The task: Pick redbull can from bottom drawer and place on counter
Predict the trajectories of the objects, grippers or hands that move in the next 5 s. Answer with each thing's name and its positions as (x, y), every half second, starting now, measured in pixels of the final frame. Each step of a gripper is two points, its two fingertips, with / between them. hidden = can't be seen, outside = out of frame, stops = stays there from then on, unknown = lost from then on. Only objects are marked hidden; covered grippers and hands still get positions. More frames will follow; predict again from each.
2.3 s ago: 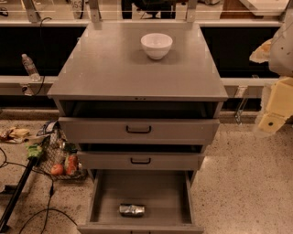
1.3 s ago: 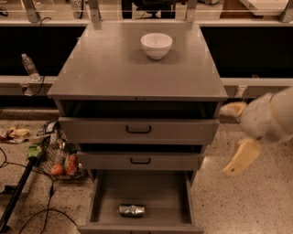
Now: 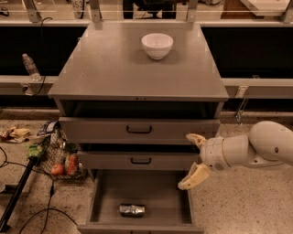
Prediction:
robot gripper: (187, 136)/(179, 187) (184, 151)/(175, 198) (182, 166)/(171, 209) (178, 178)/(166, 216) (175, 180)/(162, 217) (171, 181)/(158, 217) (163, 183)/(153, 213) (156, 185)/(148, 210) (152, 184)/(144, 210) (146, 187)/(139, 213) (140, 191)/(135, 216)

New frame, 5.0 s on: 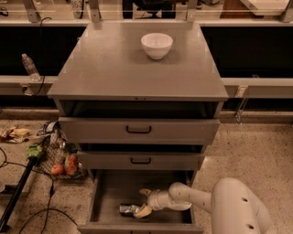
silver and blue Red Bull can: (132, 210) (132, 209) (131, 206) (142, 208) (153, 210) (164, 210) (174, 206) (177, 196) (176, 193) (178, 181) (180, 169)
robot gripper: (140, 191)/(135, 216) (139, 194)/(135, 214) (138, 197)/(135, 211) (149, 200)/(145, 214) (160, 202)/(156, 217) (171, 202)/(168, 218) (181, 198)/(178, 214) (185, 188)/(181, 205) (184, 186)/(179, 203) (187, 173)/(183, 191) (190, 159)/(186, 180)

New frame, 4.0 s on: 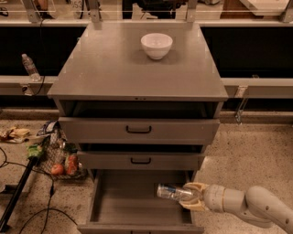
silver and blue Red Bull can: (176, 193) (178, 181) (180, 169) (181, 155) (182, 139) (185, 118) (188, 97) (180, 73) (171, 60) (168, 63) (164, 66)
robot gripper: (184, 186)/(179, 203) (187, 173)/(183, 191) (190, 159)/(186, 180) (193, 144)/(189, 167) (194, 125)/(191, 151) (197, 105)/(193, 129) (200, 84)/(195, 107) (192, 61)/(188, 82) (183, 48)/(179, 67) (179, 52)/(175, 70) (174, 56)/(171, 73)

